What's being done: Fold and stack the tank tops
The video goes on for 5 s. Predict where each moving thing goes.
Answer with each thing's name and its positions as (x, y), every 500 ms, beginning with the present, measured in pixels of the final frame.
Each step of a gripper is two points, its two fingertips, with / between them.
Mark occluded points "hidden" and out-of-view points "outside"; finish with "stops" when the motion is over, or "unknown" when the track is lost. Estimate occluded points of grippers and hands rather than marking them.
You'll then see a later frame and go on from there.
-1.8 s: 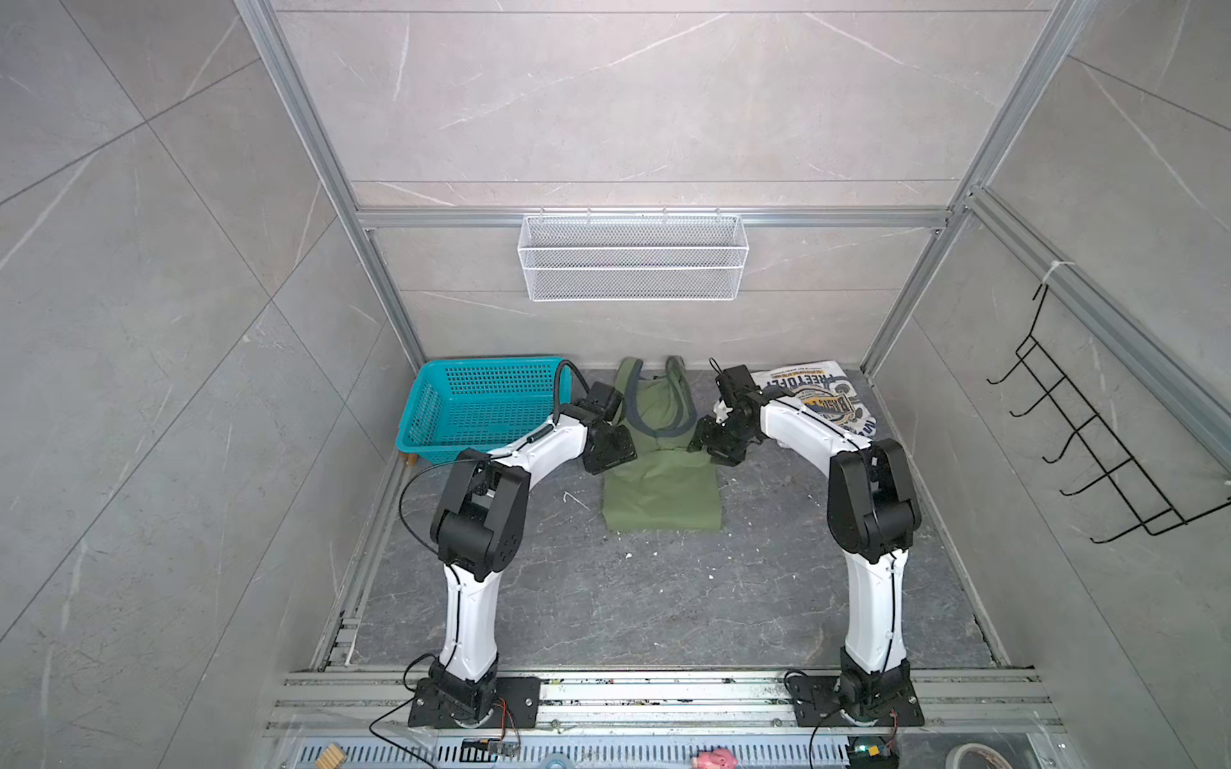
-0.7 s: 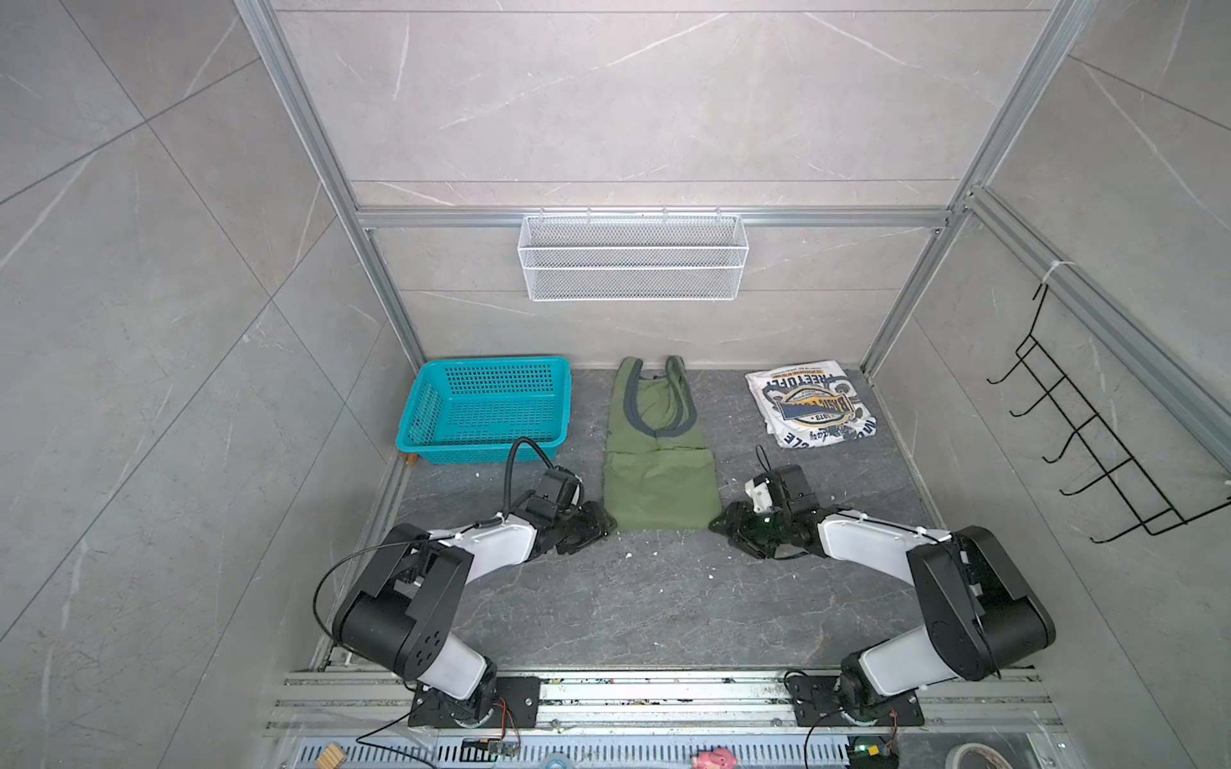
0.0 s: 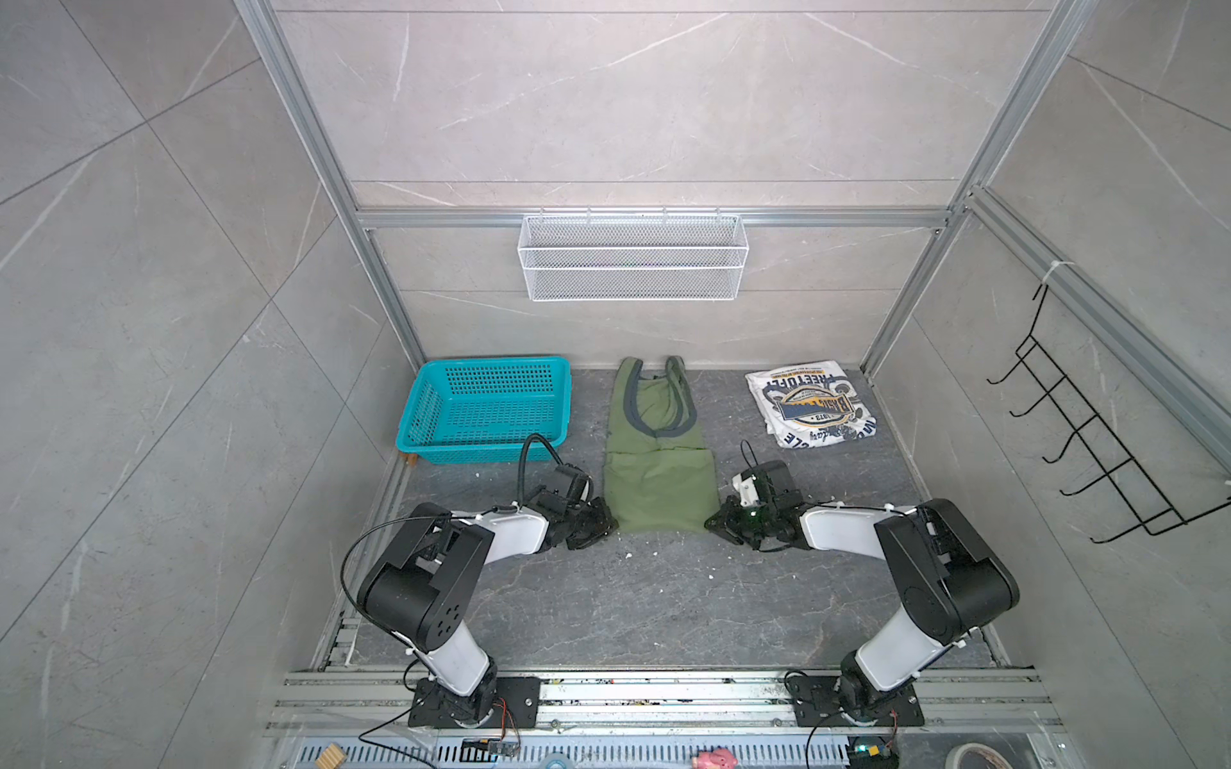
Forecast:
green tank top: (660, 456) (667, 475) (666, 494) (662, 498) (656, 483) stops
robot's left gripper: (615, 530)/(619, 527) (619, 541)/(620, 541) (616, 564)/(617, 564) (610, 464)/(610, 464) (610, 435)/(612, 433) (595, 420)/(612, 409) (631, 444)/(642, 439) (630, 439)/(642, 434) (603, 435)/(631, 424) (588, 485)/(619, 473) (598, 489)/(624, 479)
robot's right gripper: (705, 526)/(708, 528) (723, 546)/(724, 547) (745, 559)/(746, 560) (719, 468)/(719, 468) (701, 440)/(704, 442) (695, 430)/(714, 441) (662, 440)/(676, 445) (666, 437)/(686, 443) (692, 447)/(729, 458) (674, 486)/(710, 496) (667, 493)/(702, 503)

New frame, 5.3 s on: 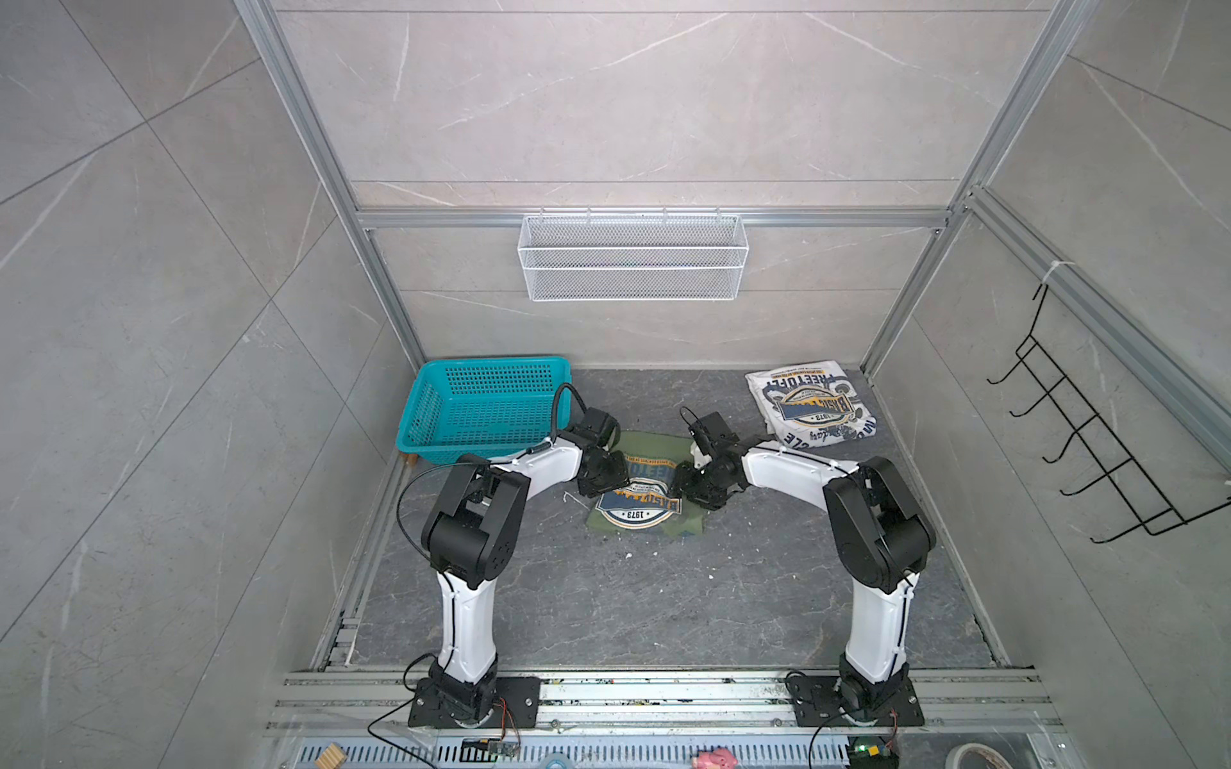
green tank top: (648, 484) (684, 466) (724, 434) (769, 392) (800, 381) (798, 401) (798, 410) (798, 414) (783, 424) (758, 441) (742, 453)
white printed tank top: (810, 404) (810, 404) (810, 404) (810, 404) (810, 404) (810, 404) (810, 404) (810, 404) (803, 413) (788, 430) (764, 451)
robot's left gripper: (612, 490)/(631, 483) (648, 488)/(651, 486) (695, 435)/(698, 434) (745, 398)/(747, 397) (768, 383)/(770, 382) (764, 406)/(766, 405) (762, 408)/(764, 407) (761, 406)/(764, 405) (756, 426)/(758, 426) (718, 445)/(721, 444) (711, 437)/(713, 436)
robot's right gripper: (668, 495)/(690, 503) (701, 490)/(706, 492) (742, 429)/(747, 431) (793, 378)/(798, 380) (816, 359)/(820, 361) (821, 404)/(825, 406) (809, 380)/(814, 382) (818, 392)/(822, 393) (808, 427)/(813, 429) (771, 458)/(775, 459) (765, 439)/(770, 441)

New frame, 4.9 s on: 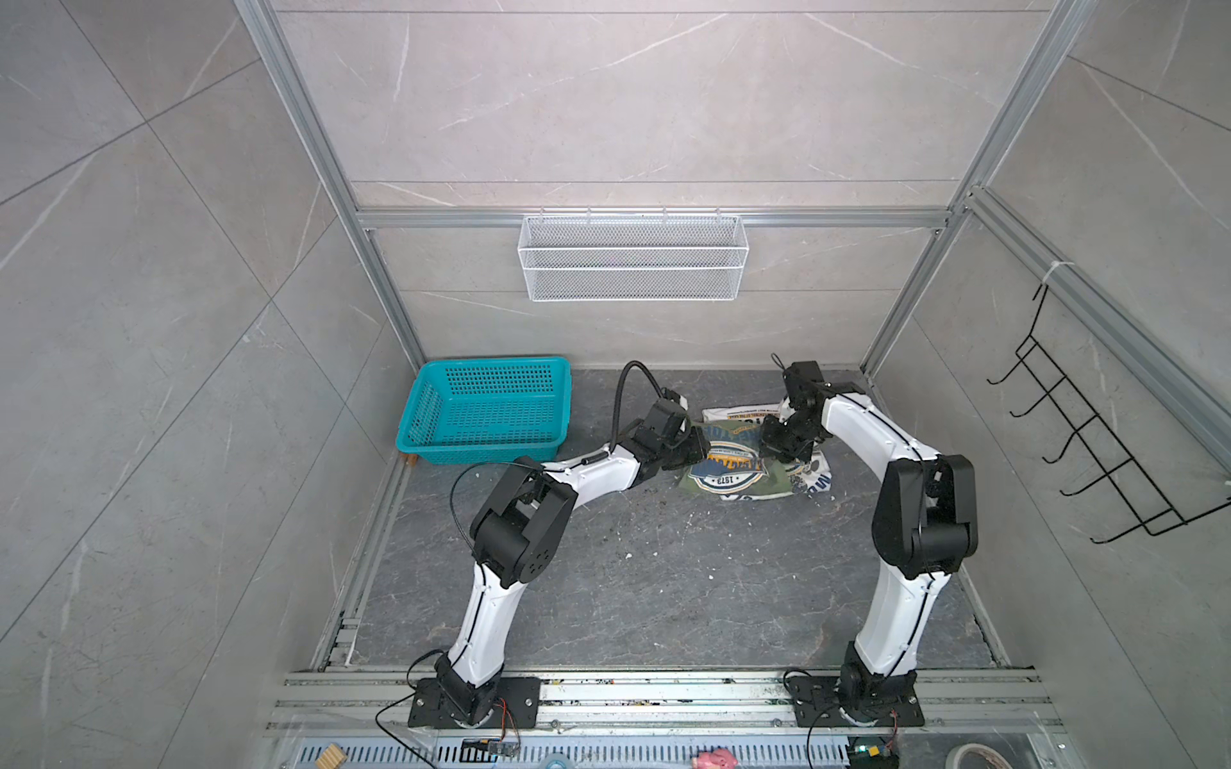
green tank top: (737, 461) (766, 419) (767, 450) (767, 454) (767, 454) (766, 453) (767, 452) (767, 452) (767, 452) (767, 452) (777, 446)
robot's left gripper: (707, 446)/(709, 445) (742, 394)/(745, 393) (736, 453)/(739, 452) (727, 458)/(739, 454) (698, 419)/(726, 407) (704, 436)/(719, 428) (720, 421)/(721, 420) (712, 426)/(716, 425) (684, 424)/(709, 414) (619, 462)/(656, 453) (565, 482)/(604, 469)
robot's right gripper: (761, 455)/(766, 457) (796, 404)/(800, 407) (798, 454)/(802, 457) (794, 451)/(817, 464) (801, 413)/(832, 432) (790, 418)/(812, 433) (794, 418)/(803, 423) (792, 413)/(796, 416) (792, 392)/(826, 408) (724, 455)/(769, 456) (727, 484)/(771, 483)

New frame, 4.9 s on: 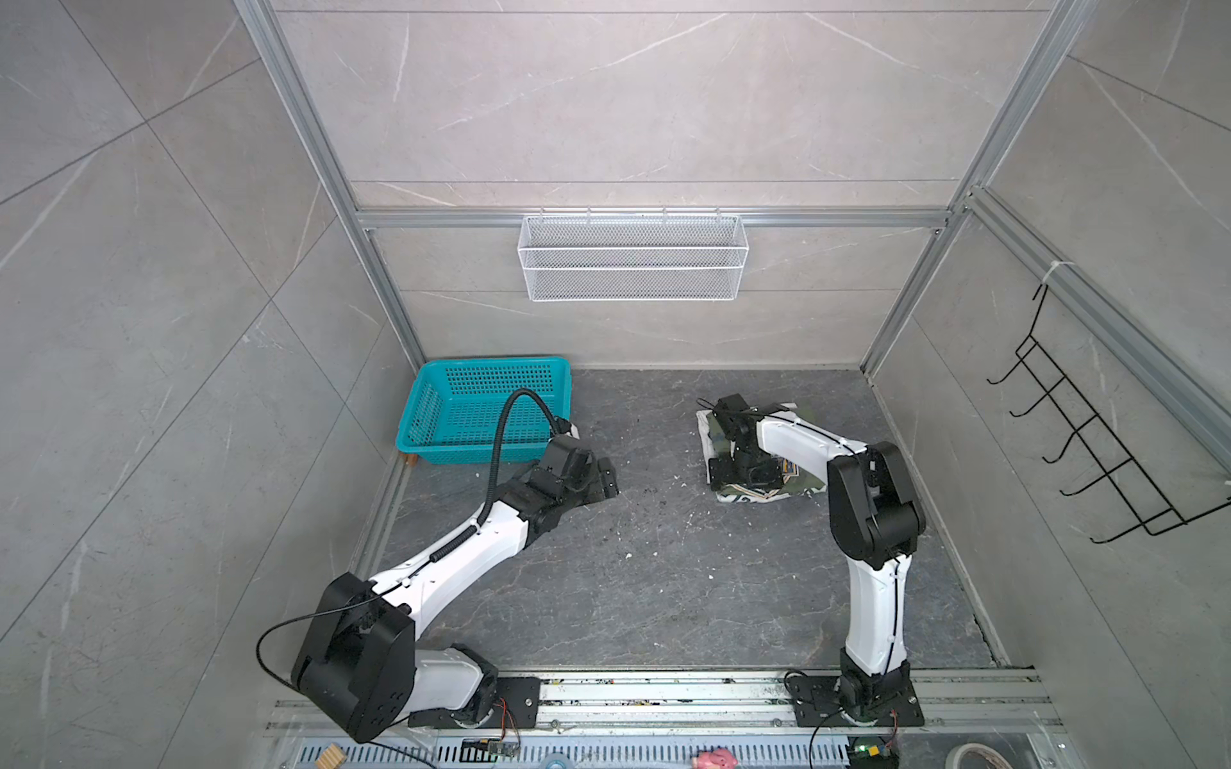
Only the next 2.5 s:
green tank top: (766, 452) (823, 421) stops
white printed tank top: (762, 454) (819, 423) stops
robot's left gripper: (574, 483)/(613, 472) (534, 479)/(574, 464) (468, 495)/(518, 482) (460, 506)/(508, 501) (460, 492)/(507, 485) (458, 489)/(504, 482)
robot's right gripper: (721, 489)/(765, 488) (775, 449)/(819, 453) (778, 471)/(827, 478) (780, 492)/(829, 494) (774, 476)/(820, 476) (777, 474)/(824, 476)

